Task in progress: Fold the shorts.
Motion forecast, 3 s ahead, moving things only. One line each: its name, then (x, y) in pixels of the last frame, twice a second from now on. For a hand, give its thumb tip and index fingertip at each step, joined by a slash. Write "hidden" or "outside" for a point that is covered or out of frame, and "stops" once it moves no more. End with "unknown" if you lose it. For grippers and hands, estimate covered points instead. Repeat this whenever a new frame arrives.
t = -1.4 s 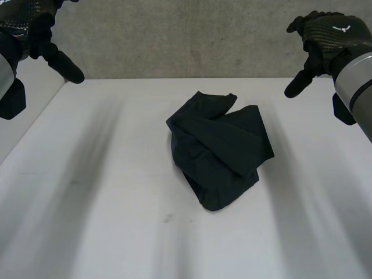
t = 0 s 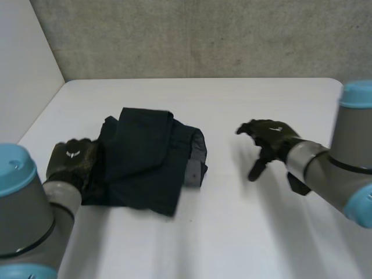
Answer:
dark shorts: (145, 161) (145, 164) (149, 165) (174, 156) (192, 146) (182, 129) (171, 113)
left robot hand: (96, 185)/(98, 148) (124, 164)/(133, 130) (142, 149)/(158, 116) (124, 161)/(139, 120) (103, 161)/(116, 116) (66, 108)/(75, 77) (29, 56)/(34, 39)
right robot hand: (251, 178)/(237, 133) (220, 162)/(209, 133) (200, 150)/(191, 133) (223, 151)/(213, 133) (246, 145)/(235, 126) (269, 113)/(257, 94) (291, 80)/(279, 62)

